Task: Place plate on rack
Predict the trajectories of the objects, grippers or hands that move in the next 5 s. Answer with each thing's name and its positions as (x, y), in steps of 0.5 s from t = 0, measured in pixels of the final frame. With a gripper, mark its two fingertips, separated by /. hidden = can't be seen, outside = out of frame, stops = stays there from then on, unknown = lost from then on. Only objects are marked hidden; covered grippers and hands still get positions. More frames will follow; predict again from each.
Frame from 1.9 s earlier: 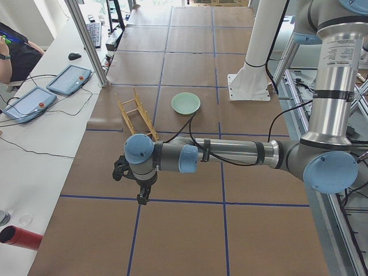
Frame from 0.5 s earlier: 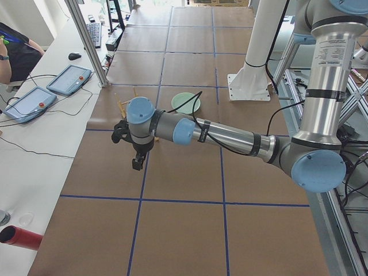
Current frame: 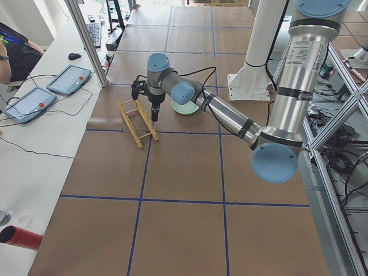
pale green plate: (186, 103) (186, 103) (186, 103) (185, 103) (185, 103) (185, 103) (178, 95) (166, 81) (154, 67) (143, 62) (133, 65)
black robot gripper: (154, 121)/(155, 118) (164, 111)/(165, 109) (175, 102)/(175, 99) (178, 97)/(178, 95) (177, 96)/(176, 94) (178, 96)/(177, 94) (172, 87)/(172, 85) (162, 71)/(162, 70) (152, 56)/(152, 54) (141, 51)/(141, 49) (132, 54)/(132, 52)

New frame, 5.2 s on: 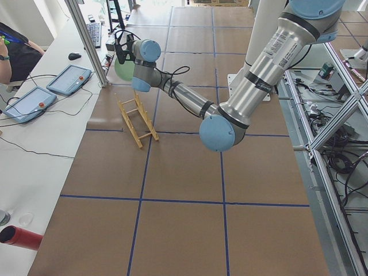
pale green plate: (129, 66) (125, 72) (120, 78) (116, 85) (117, 86) (119, 88) (123, 91) (125, 94) stops
black robot gripper: (128, 55)/(128, 53) (124, 62)/(124, 60) (120, 68)/(120, 66) (116, 74)/(116, 72) (117, 75)/(117, 74) (119, 78)/(119, 76) (122, 81)/(122, 79) (124, 83)/(124, 82) (125, 83)/(126, 80) (127, 107)/(129, 102) (129, 148)/(131, 144)

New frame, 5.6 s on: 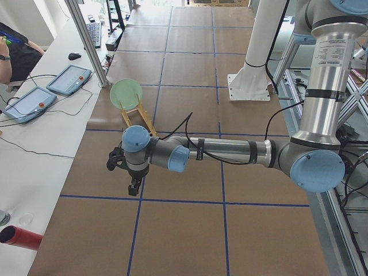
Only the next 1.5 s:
black robot gripper: (132, 195)/(135, 191) (134, 200)/(137, 196) (136, 205)/(139, 201) (139, 210)/(141, 206)

